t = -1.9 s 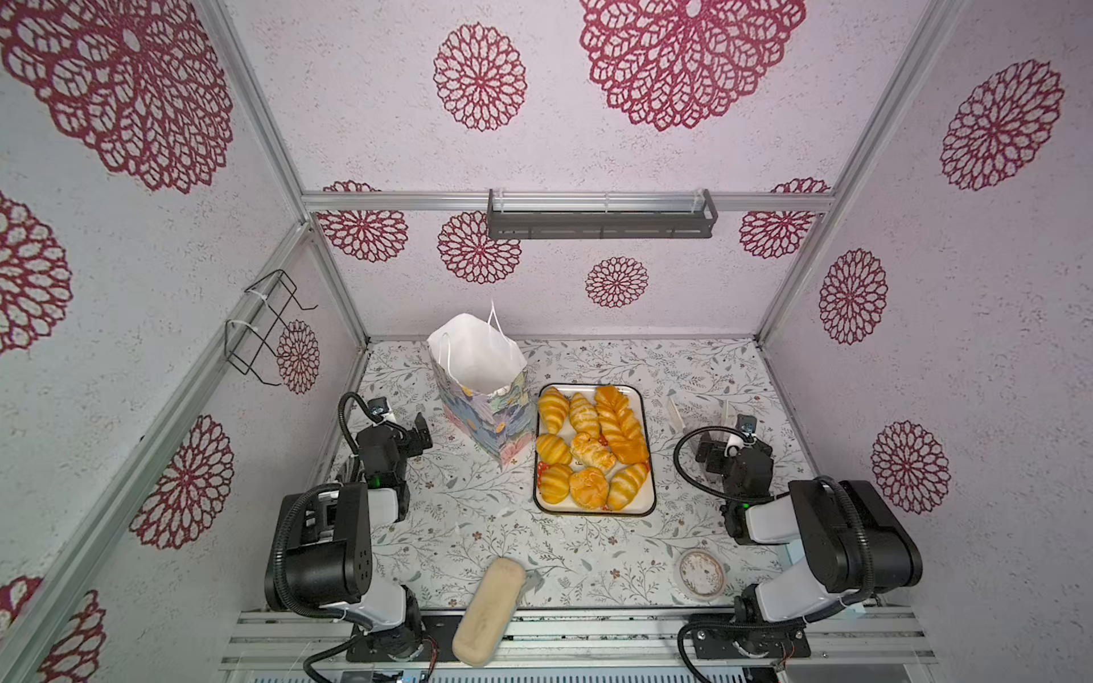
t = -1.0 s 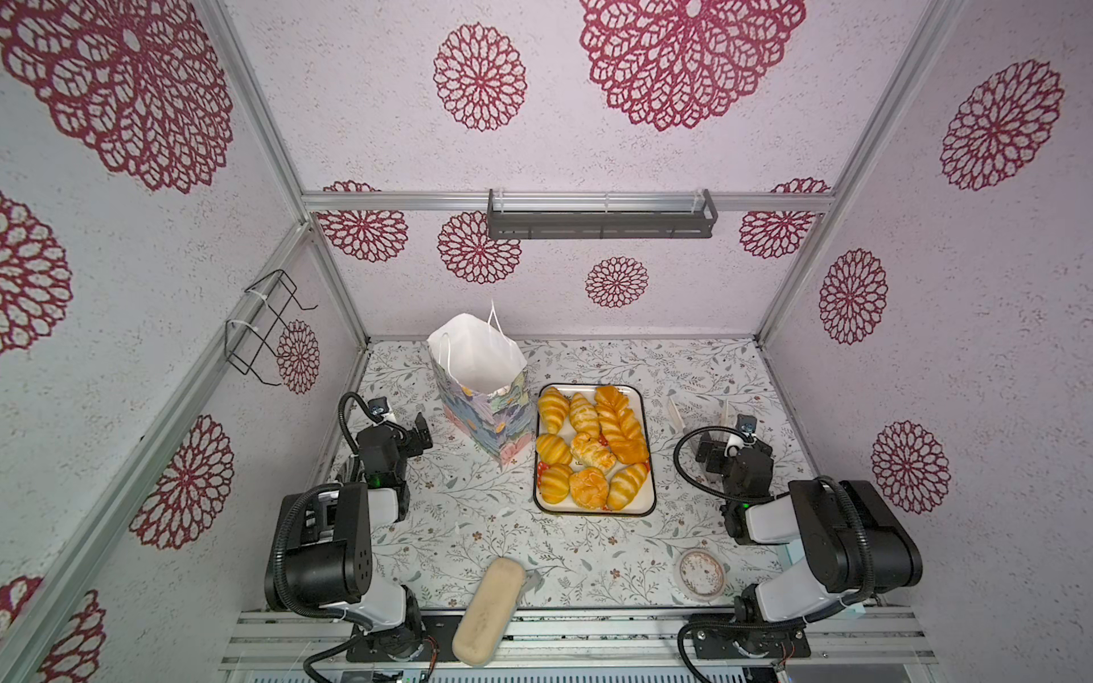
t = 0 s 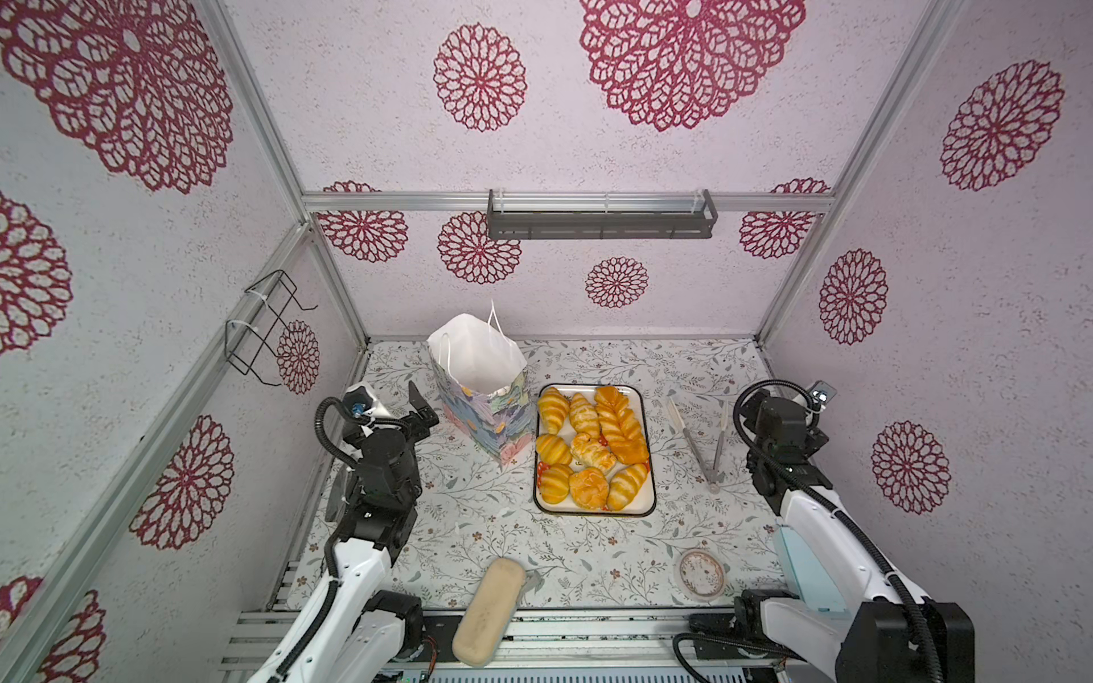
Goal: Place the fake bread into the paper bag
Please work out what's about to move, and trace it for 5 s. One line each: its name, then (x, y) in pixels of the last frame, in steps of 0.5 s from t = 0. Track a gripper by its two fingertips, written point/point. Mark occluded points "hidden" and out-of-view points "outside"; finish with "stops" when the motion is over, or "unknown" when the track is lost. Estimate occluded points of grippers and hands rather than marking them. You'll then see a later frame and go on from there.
robot's left gripper: (364, 407)/(412, 384) (366, 369)/(417, 346) (413, 379)/(459, 360) (419, 375)/(465, 354) (433, 387)/(477, 365) (438, 388)/(468, 374) (426, 381)/(451, 370) (427, 362)/(445, 354) (420, 367)/(423, 365) stops
robot's right gripper: (766, 394)/(807, 425) (742, 401)/(785, 427) (725, 423)/(769, 445) (717, 429)/(761, 449) (713, 427)/(757, 446) (711, 428)/(754, 447) (708, 428)/(752, 446) (706, 429)/(749, 447) (706, 432)/(749, 450) (707, 440)/(750, 458) (691, 446)/(731, 460)

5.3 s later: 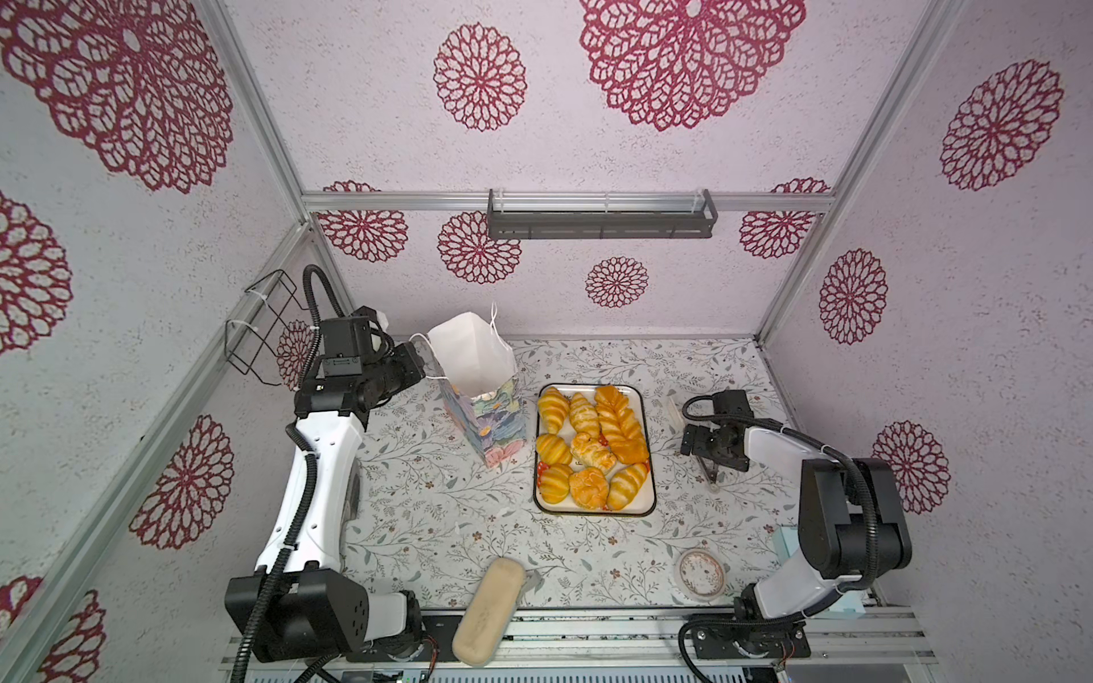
white-tipped tongs: (702, 444) (702, 444) (702, 444) (703, 443) (707, 440) (709, 439) (697, 435) (671, 434) (656, 434) (649, 435) (646, 437)
robot's right gripper: (685, 447)/(725, 459) (681, 451)/(720, 460) (683, 451)/(719, 460) (687, 451)/(716, 458) (691, 455)/(714, 460) (696, 446)/(714, 451) (684, 448)/(703, 452) (661, 449)/(680, 451) (651, 452)/(671, 454) stops

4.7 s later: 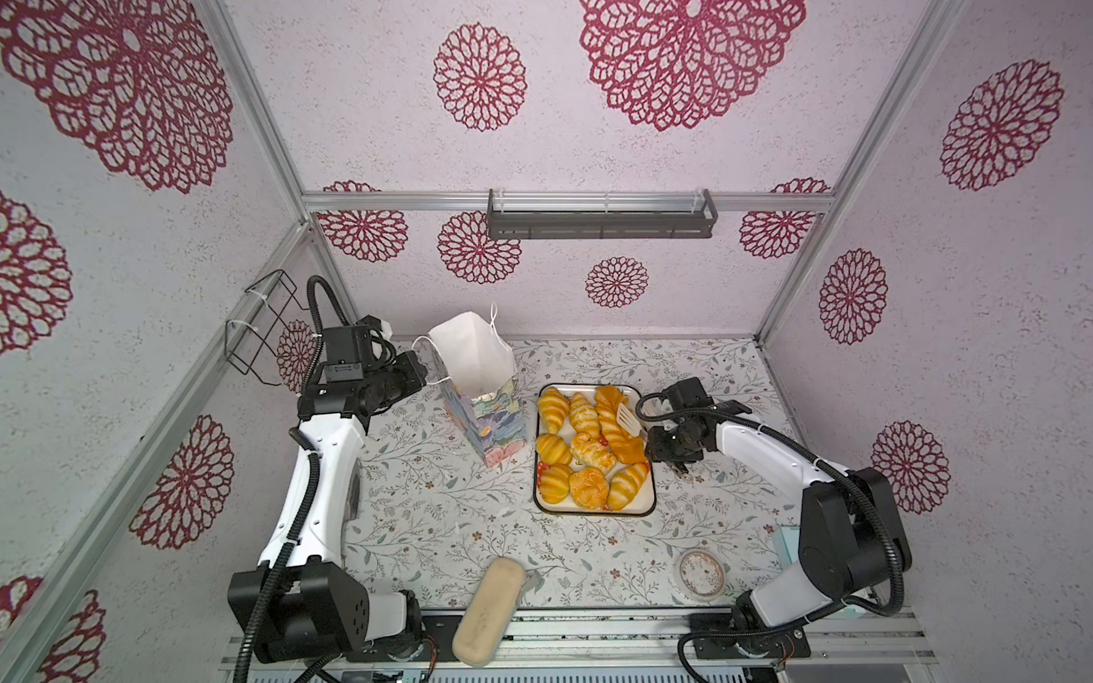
white-tipped tongs: (647, 435) (645, 438) (644, 439) (645, 437) (651, 430) (646, 402) (626, 373) (590, 352) (551, 346) (519, 353) (505, 359)
long baguette bread: (618, 425) (617, 425) (618, 425) (620, 424) (624, 414) (614, 380) (587, 347) (543, 325) (502, 324) (469, 331) (455, 338)
robot's right gripper: (646, 454)/(666, 455) (647, 455)/(663, 456) (644, 456)/(664, 457) (648, 456)/(660, 456) (655, 444)/(664, 445) (653, 425)/(662, 426) (627, 390)/(635, 389) (589, 371)/(597, 370) (548, 369)/(556, 366) (507, 363)/(515, 359) (507, 368)/(515, 365)

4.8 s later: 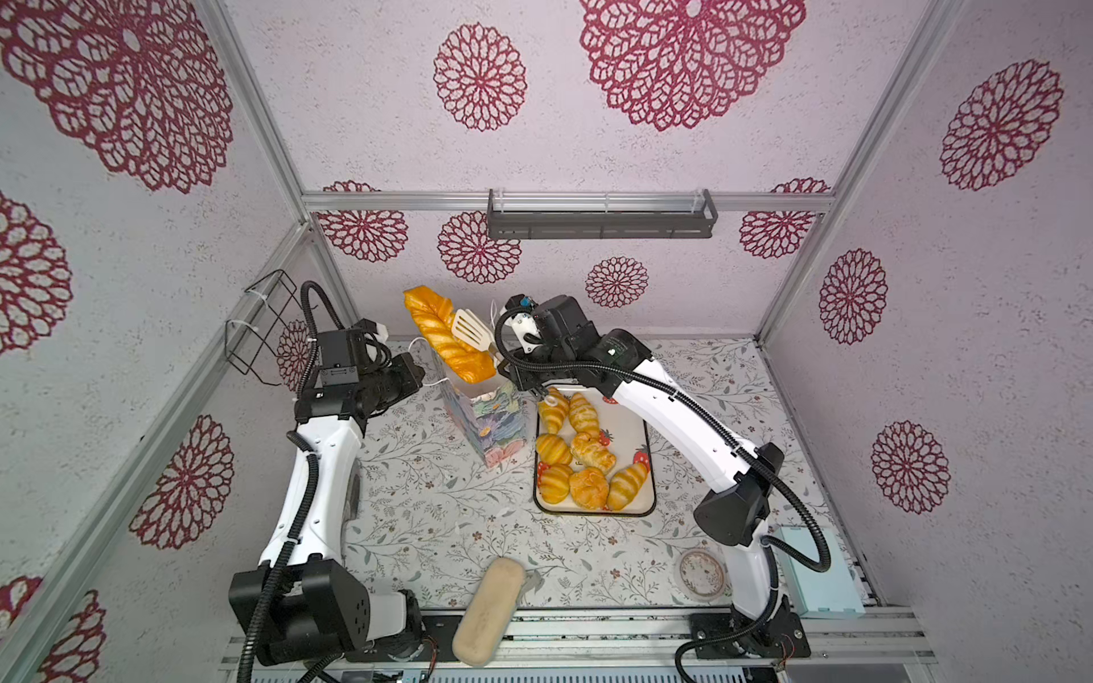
white-tipped tongs: (500, 357) (513, 362) (517, 364) (519, 363) (525, 352) (558, 337) (603, 358) (620, 395) (615, 410) (609, 422) (606, 424)
long baguette bread: (449, 335) (464, 343) (469, 348) (472, 358) (483, 379) stops
robot's right gripper: (501, 368)/(509, 365) (512, 377)/(520, 374) (518, 377)/(527, 374) (514, 382)/(533, 375) (522, 368)/(541, 362) (547, 358)/(567, 351) (605, 377)/(627, 373) (614, 412)/(637, 410) (613, 429)/(640, 428) (608, 434)/(635, 434) (604, 437)/(628, 438)

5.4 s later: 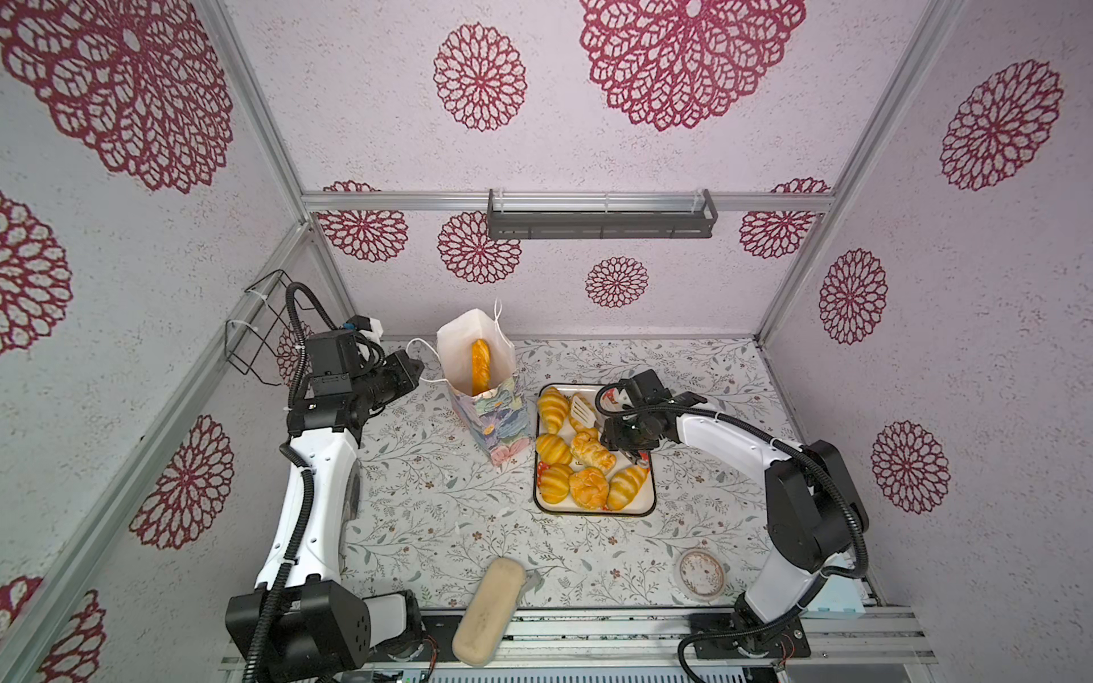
white-tipped tongs: (603, 427) (601, 429) (601, 429) (611, 425) (609, 409) (607, 393) (600, 378) (576, 367) (553, 355) (528, 355) (506, 360)
striped croissant bread: (584, 415) (584, 415) (584, 415) (593, 413) (587, 393) (582, 373) (572, 354) (544, 342) (517, 329) (491, 332) (470, 340)
robot's right gripper: (602, 442)/(623, 442) (599, 444)/(620, 444) (603, 444)/(619, 444) (613, 440)/(627, 440) (619, 431)/(631, 431) (621, 418)/(633, 418) (600, 396)/(612, 395) (586, 388)/(598, 386) (562, 376)/(573, 373) (529, 374)/(541, 371) (512, 380)/(524, 377)

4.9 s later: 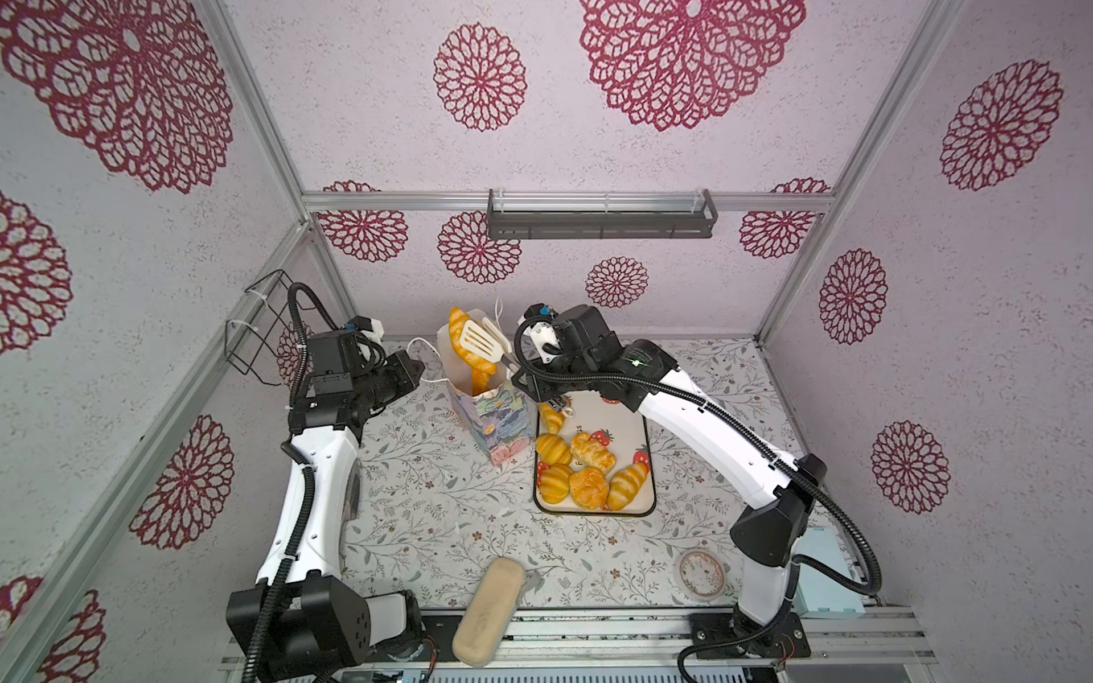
white-tipped tongs: (507, 362) (501, 358) (499, 359) (511, 351) (538, 350) (570, 352) (608, 369) (601, 385) (594, 402) (587, 413) (582, 417)
striped croissant bread: (471, 341) (467, 341) (470, 351) (485, 370) stops
robot's right gripper: (514, 381)/(525, 377) (504, 378)/(518, 373) (501, 378)/(522, 371) (503, 372)/(523, 365) (527, 374)/(548, 366) (566, 375)/(588, 369) (601, 388)/(622, 385) (601, 409)/(622, 408) (594, 422)/(616, 422) (585, 426)/(609, 427) (580, 433)/(604, 434)

